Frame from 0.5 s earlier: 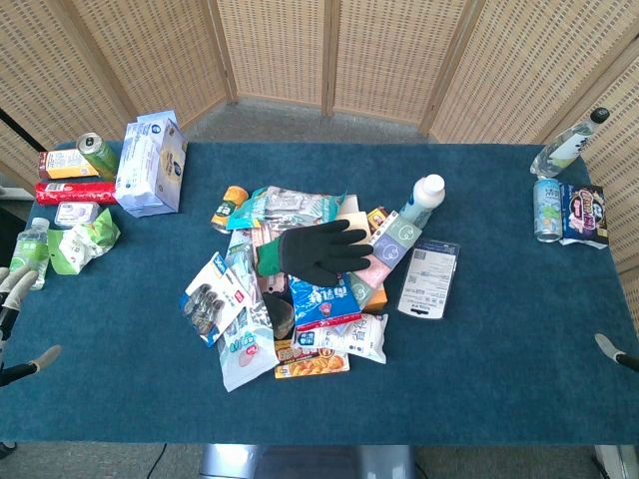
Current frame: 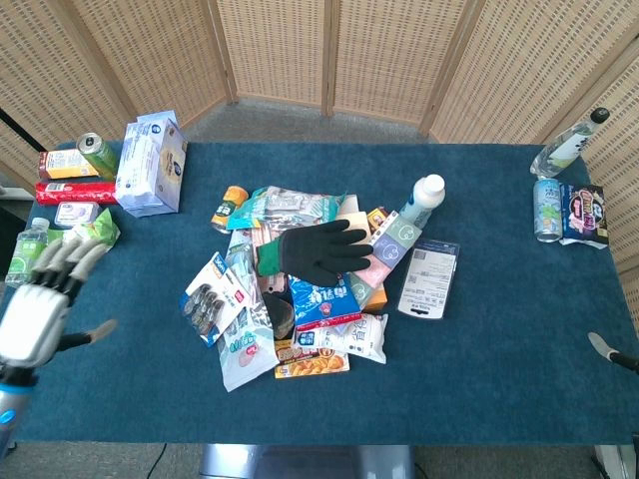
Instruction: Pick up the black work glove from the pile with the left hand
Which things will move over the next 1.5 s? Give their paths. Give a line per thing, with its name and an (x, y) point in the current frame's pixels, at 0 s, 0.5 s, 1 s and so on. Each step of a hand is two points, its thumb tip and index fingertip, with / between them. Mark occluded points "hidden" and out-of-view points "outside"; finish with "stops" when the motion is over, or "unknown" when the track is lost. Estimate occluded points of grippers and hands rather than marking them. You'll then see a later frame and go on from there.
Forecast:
black work glove: (315, 251) (315, 251) (312, 253) (304, 260)
left robot hand: (115, 322)/(106, 245) (233, 286)/(245, 209) (295, 286)/(318, 226) (290, 276)/(305, 246)
right robot hand: (589, 333)/(637, 267) (599, 333)/(637, 270) stops

